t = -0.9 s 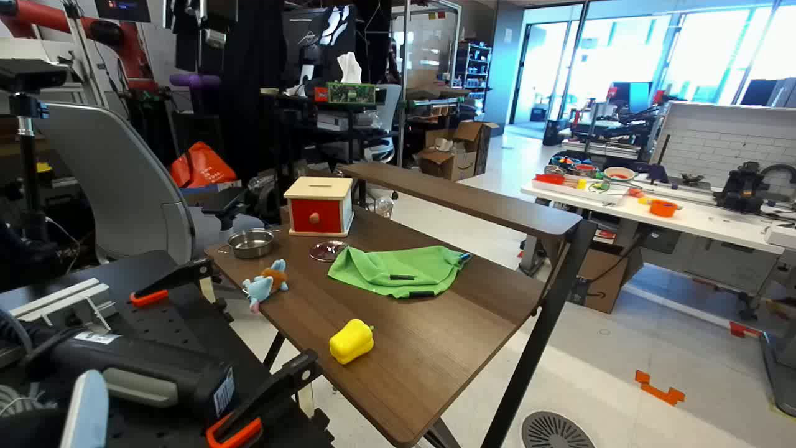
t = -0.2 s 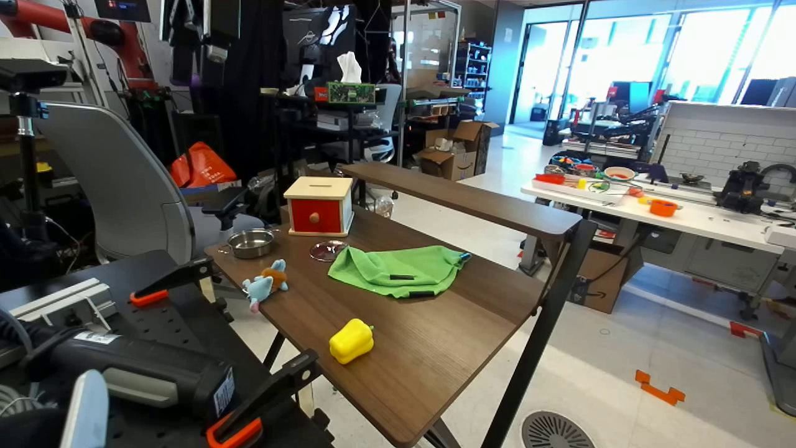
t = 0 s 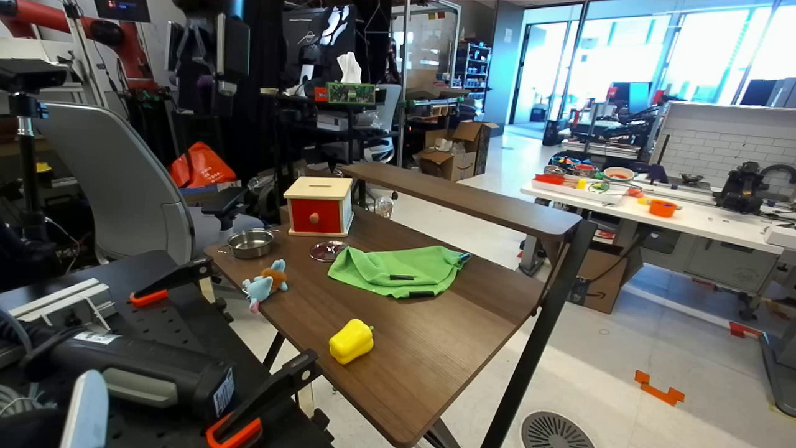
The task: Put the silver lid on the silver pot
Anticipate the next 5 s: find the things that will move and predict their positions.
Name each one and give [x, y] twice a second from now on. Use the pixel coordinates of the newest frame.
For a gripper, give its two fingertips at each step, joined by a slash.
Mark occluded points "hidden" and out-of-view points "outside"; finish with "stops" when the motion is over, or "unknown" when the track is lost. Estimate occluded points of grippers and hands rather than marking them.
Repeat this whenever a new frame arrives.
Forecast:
silver lid: [328, 251] [328, 251] [328, 251] [328, 251] [328, 251] [328, 251] [328, 251] [325, 249] [324, 248] [311, 235] [288, 223]
gripper: [223, 114]/[191, 109] [283, 174]/[245, 170] [339, 192]/[303, 188] [340, 212]/[303, 208] [338, 227]/[301, 222] [340, 241]/[304, 236] [341, 248]/[308, 244] [334, 247]/[320, 245] [331, 245]/[323, 244] [317, 236]/[309, 235] [296, 218]/[288, 218]

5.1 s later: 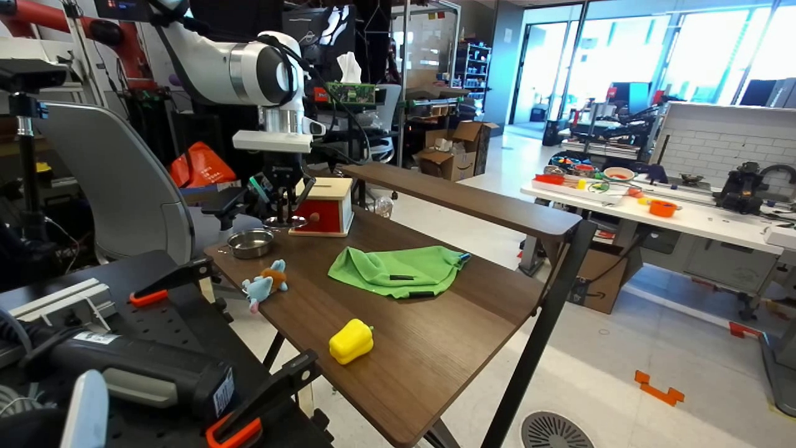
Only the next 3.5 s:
silver lid: [285, 221] [259, 230] [252, 236] [251, 236] [255, 234] stops
gripper: [293, 219]/[284, 219] [268, 227]/[259, 228] [261, 236]/[252, 237] [258, 234]/[249, 234] [259, 231]/[251, 232] [267, 229]/[258, 230] [279, 227]/[251, 230] [284, 222]/[246, 228]

